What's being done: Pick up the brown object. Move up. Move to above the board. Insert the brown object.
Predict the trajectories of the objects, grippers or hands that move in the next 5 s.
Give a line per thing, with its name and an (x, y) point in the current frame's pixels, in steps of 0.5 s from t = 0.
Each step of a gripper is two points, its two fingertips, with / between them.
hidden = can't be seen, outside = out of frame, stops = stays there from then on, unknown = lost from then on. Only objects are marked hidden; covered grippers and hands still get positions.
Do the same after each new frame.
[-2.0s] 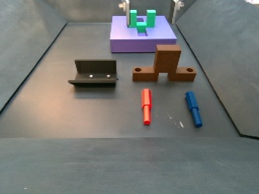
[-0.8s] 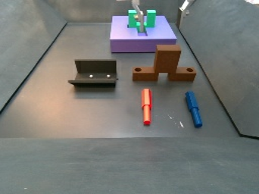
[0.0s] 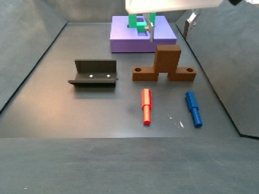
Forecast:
brown T-shaped block: (165, 66) (165, 66) (165, 66) (165, 65) (165, 63) (167, 62) (168, 62) (172, 43) (180, 14) hidden hidden
gripper: (151, 40)/(183, 37) (152, 47)/(183, 44) (151, 55)/(182, 53) (151, 59)/(181, 57) (158, 55)/(171, 55) (159, 56)/(173, 55) (161, 54)/(175, 53) (164, 39)/(179, 39) outside outside outside

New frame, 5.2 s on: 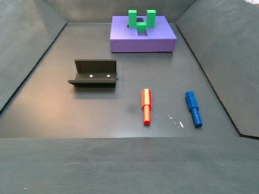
brown T-shaped block: hidden hidden hidden hidden hidden hidden (143, 1) (142, 4) (143, 8) (143, 13) (143, 18)
gripper: outside outside outside outside outside outside outside outside outside outside/(142, 2) (141, 4)/(142, 8)

